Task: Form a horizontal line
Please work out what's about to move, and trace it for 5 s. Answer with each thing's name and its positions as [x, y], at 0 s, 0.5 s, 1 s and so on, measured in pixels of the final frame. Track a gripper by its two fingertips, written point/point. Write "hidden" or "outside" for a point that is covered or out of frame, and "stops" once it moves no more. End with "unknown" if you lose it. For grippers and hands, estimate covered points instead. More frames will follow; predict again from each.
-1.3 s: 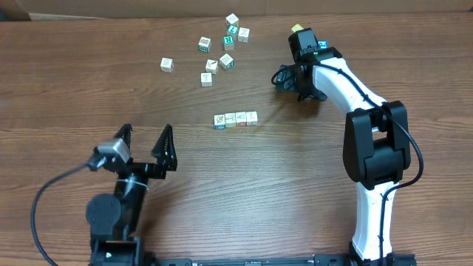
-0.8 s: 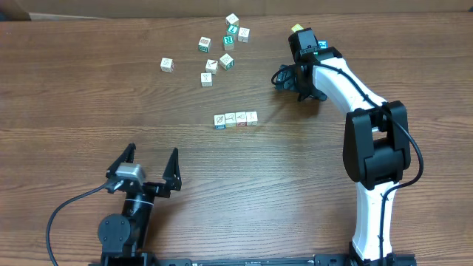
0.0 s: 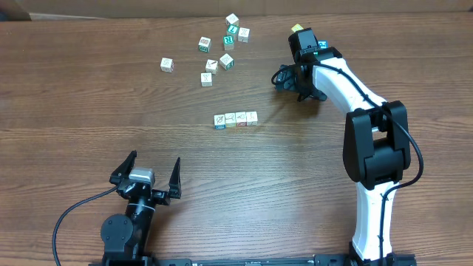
robot's right gripper: [284, 85]/[315, 92] [284, 85]/[315, 92] [284, 85]/[315, 92] [281, 51]/[318, 59] [306, 78]/[345, 82] [309, 127]/[343, 125] [309, 141]/[341, 138] [312, 149]/[345, 145] [314, 156]/[348, 151] [319, 159]/[354, 153] [322, 157]/[359, 149]

